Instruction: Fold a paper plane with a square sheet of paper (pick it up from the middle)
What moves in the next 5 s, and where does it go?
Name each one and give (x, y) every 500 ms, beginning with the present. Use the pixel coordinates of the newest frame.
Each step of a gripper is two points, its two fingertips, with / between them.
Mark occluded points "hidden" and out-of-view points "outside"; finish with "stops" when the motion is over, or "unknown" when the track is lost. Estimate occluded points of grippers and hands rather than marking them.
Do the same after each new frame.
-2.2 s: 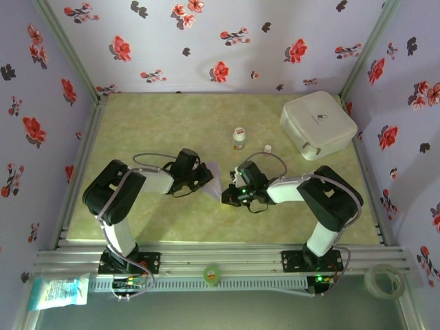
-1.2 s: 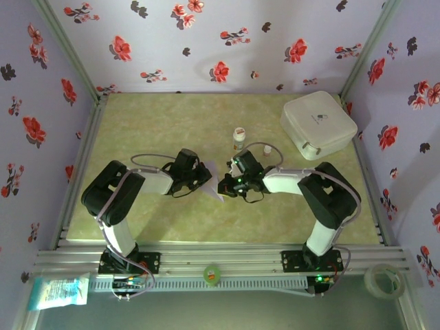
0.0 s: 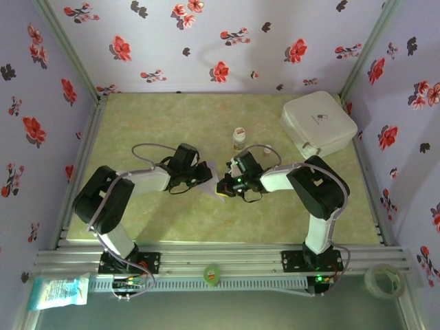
robot's left gripper: (211, 175)/(211, 175) (207, 172)/(207, 172) (198, 165)/(198, 165) (188, 159)/(188, 159) (207, 171)/(208, 171) (205, 175)/(205, 175) stops
robot's right gripper: (217, 192)/(217, 192) (217, 192)/(217, 192) (218, 191)/(218, 191) (220, 193)/(220, 193) (221, 195)/(221, 195) (221, 192)/(221, 192) (214, 187)/(214, 187) (216, 191)/(216, 191) (226, 201)/(226, 201) (234, 205)/(234, 205) (224, 193)/(224, 193)

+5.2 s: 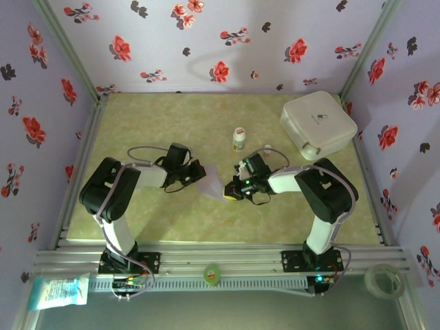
robot's left gripper: (205, 174)/(205, 174) (207, 166)/(210, 164) (212, 180)/(213, 179) (205, 174)/(206, 174) (193, 166)/(194, 165) (183, 158)/(185, 156) (208, 165)/(210, 164) (205, 173)/(206, 172) stops
robot's right gripper: (224, 196)/(224, 196) (223, 196)/(223, 196) (223, 196)/(223, 196) (221, 195)/(221, 195) (221, 195)/(222, 195) (222, 195)/(222, 195) (223, 196)/(223, 196) (225, 196)/(228, 197) (226, 192)/(231, 194) (229, 200)/(234, 202) (228, 201)/(232, 203)

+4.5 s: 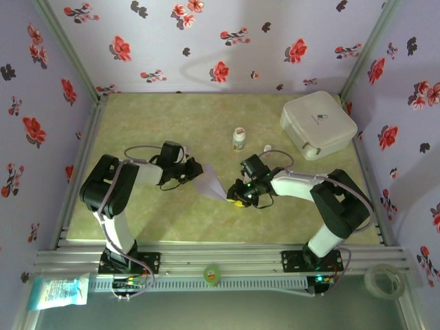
robot's right gripper: (229, 199)/(234, 202) (228, 201)/(232, 203) (228, 200)/(232, 203) (229, 200)/(233, 203) (228, 198)/(232, 201) (228, 197)/(232, 201) (231, 198)/(236, 201) (230, 198)/(234, 202) (227, 195)/(232, 198) (228, 191)/(232, 195) (227, 189)/(231, 193)

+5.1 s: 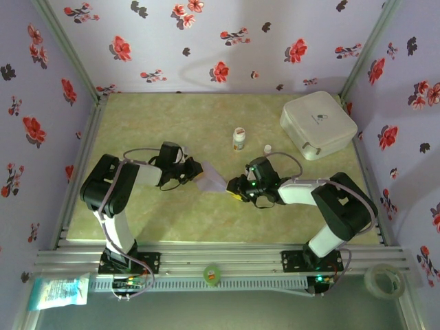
folded lavender paper: (210, 178) (210, 177) (210, 177) (210, 177) (219, 166) (231, 156) (225, 171) (218, 182) stops
robot's left gripper: (203, 171)/(203, 170) (203, 171)/(203, 170) (203, 171)/(203, 170) (202, 170)/(205, 168) (192, 152)/(197, 149) (167, 168)/(175, 164) (158, 173)/(165, 168) (162, 176)/(170, 171) (181, 178)/(185, 175) (191, 179)/(193, 177) (204, 173)/(205, 172)
robot's right gripper: (227, 189)/(232, 193) (229, 187)/(234, 190) (229, 184)/(234, 187) (232, 185)/(233, 185) (239, 173)/(239, 173) (242, 165)/(242, 165) (226, 186)/(226, 186) (221, 185)/(230, 177) (225, 187)/(228, 187) (220, 195)/(221, 195) (219, 194)/(220, 195)

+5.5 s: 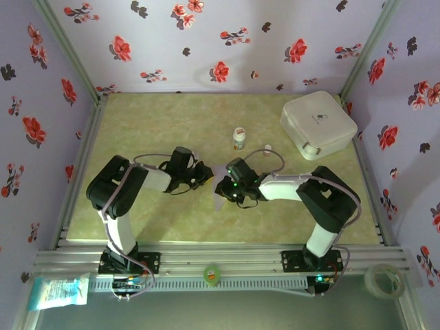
robot's right gripper: (218, 192)/(221, 194) (236, 179)/(242, 183) (233, 182)/(238, 186) (231, 176)/(236, 180) (231, 176)/(232, 177) (235, 180)/(235, 180) (233, 183)/(233, 183) (229, 181)/(232, 184) (231, 178)/(234, 181) stops

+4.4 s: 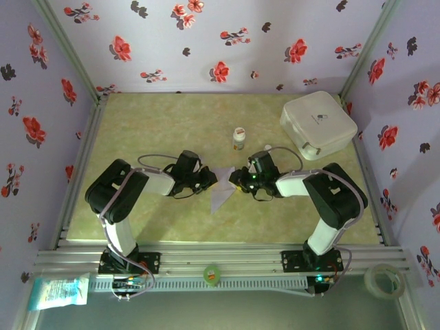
robot's left gripper: (216, 181)/(217, 180) (216, 181)/(216, 180) (214, 178)/(216, 177) (216, 181)/(217, 179) (216, 183)/(217, 182) (216, 183)/(217, 182) (216, 182)/(218, 180) (214, 183)/(222, 183) (210, 190)/(220, 194) stops

